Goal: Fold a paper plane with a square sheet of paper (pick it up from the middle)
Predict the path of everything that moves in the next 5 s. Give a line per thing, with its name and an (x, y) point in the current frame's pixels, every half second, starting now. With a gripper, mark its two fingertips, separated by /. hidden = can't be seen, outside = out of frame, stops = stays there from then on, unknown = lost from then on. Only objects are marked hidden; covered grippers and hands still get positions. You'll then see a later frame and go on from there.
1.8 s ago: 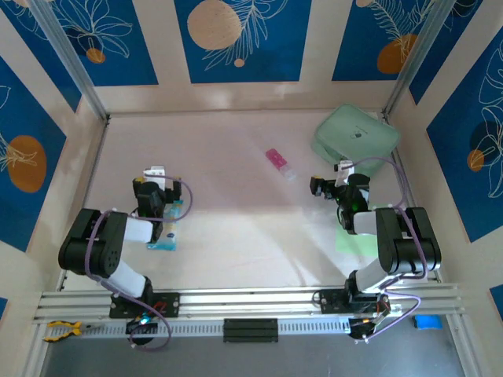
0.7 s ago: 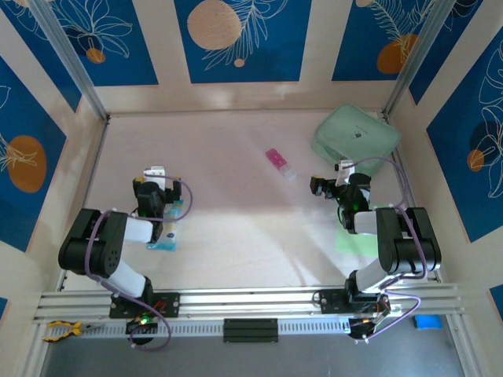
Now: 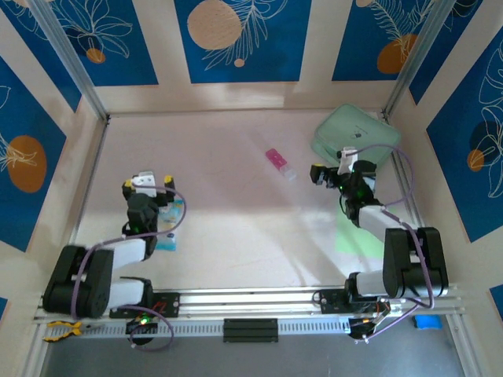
green square paper sheet: (365, 229) (365, 229) (362, 228) (354, 227) (341, 226) (333, 227) (319, 232) (303, 238) (294, 240) (285, 242) (248, 237)
robot's left gripper: (135, 180)/(164, 177) (144, 178)/(171, 170) (176, 200)/(194, 189) (190, 202)/(208, 194) (182, 202)/(202, 193) (182, 198)/(200, 191) (184, 199)/(202, 192) (185, 200)/(203, 193) (185, 201)/(203, 195) (188, 203)/(206, 196) (189, 204)/(206, 196)
robot's right gripper: (316, 166)/(341, 164) (298, 158)/(317, 165) (331, 202)/(348, 222) (329, 207)/(344, 228) (298, 209)/(315, 229) (324, 197)/(341, 217) (317, 207)/(331, 229) (292, 217)/(304, 242) (279, 205)/(297, 226) (282, 216)/(303, 233) (256, 210)/(271, 231)

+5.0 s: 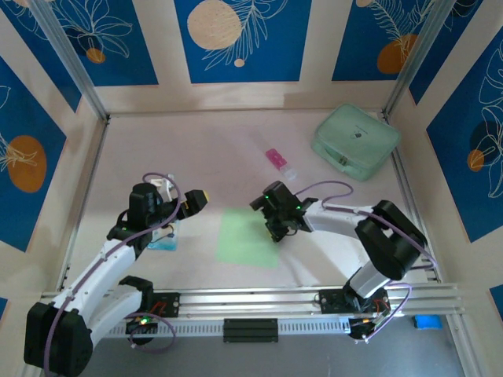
robot's left gripper: (189, 204)/(206, 196) (197, 214)/(218, 209) (219, 219)/(245, 223) (227, 230)/(254, 231) (227, 231)/(253, 234) (228, 231)/(255, 234) (229, 232)/(255, 234) (228, 232)/(254, 234) (229, 232)/(252, 234) (235, 232)/(247, 233) (240, 223)/(251, 223)
robot's right gripper: (256, 210)/(270, 231) (252, 205)/(271, 222) (284, 212)/(305, 226) (288, 215)/(309, 228) (284, 217)/(303, 228) (283, 219)/(302, 230) (282, 220)/(302, 232) (283, 221)/(303, 233) (287, 219)/(307, 231) (295, 213)/(315, 226) (301, 211)/(320, 222)

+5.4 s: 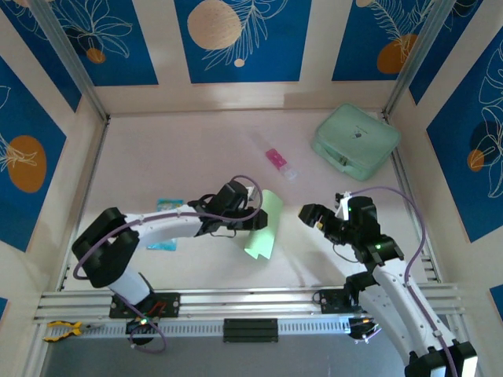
robot's left gripper: (256, 221)/(265, 221) (264, 222)/(272, 221) (260, 225)/(268, 221) (260, 226)/(268, 223) (259, 228)/(268, 224) (249, 221)/(261, 218) stops
robot's right gripper: (301, 212)/(318, 224) (296, 217)/(312, 229) (288, 221)/(305, 233) (288, 223)/(305, 235) (285, 226)/(305, 237) (281, 223)/(302, 231) (279, 224)/(296, 232) (272, 227)/(284, 233) (267, 226)/(275, 231) (269, 228)/(272, 230) (275, 229)/(276, 229)

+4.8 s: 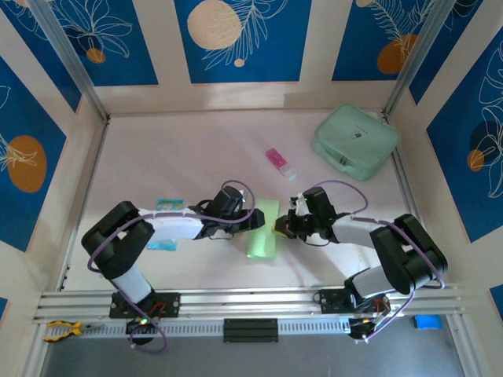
robot's right gripper: (274, 228)/(274, 228) (275, 231)/(276, 231) (275, 231)/(275, 231) (274, 230)/(275, 230) (280, 218)/(284, 220) (290, 222)/(295, 225) (290, 223)/(295, 226) (291, 224)/(295, 228) (290, 224)/(295, 228) (290, 225)/(295, 228) (282, 230)/(282, 230)

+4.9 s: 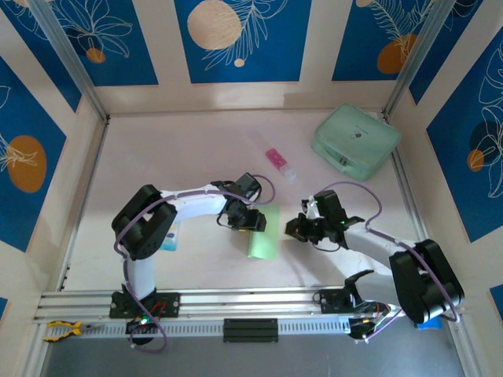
robot's left gripper: (247, 229)/(260, 230) (247, 229)/(260, 230) (247, 229)/(260, 230) (241, 220)/(253, 220) (260, 215)/(261, 215) (254, 225)/(254, 225) (251, 225)/(251, 225) (254, 232)/(255, 232) (252, 235)/(252, 235) (255, 240)/(255, 240) (255, 241)/(255, 241)
robot's right gripper: (285, 231)/(286, 231) (272, 228)/(273, 229) (270, 229)/(270, 229) (266, 225)/(267, 225) stops

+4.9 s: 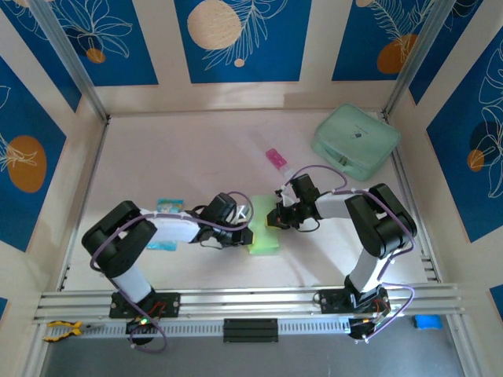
robot's left gripper: (253, 242)/(253, 242) (259, 245)/(260, 245) (252, 254)/(253, 254) (247, 228)/(248, 228) (254, 224)/(255, 224) (254, 220)/(256, 220) (253, 216)/(254, 216) (253, 207)/(254, 207) (251, 206)/(252, 206) (249, 203)/(250, 202) (247, 198)/(249, 197)

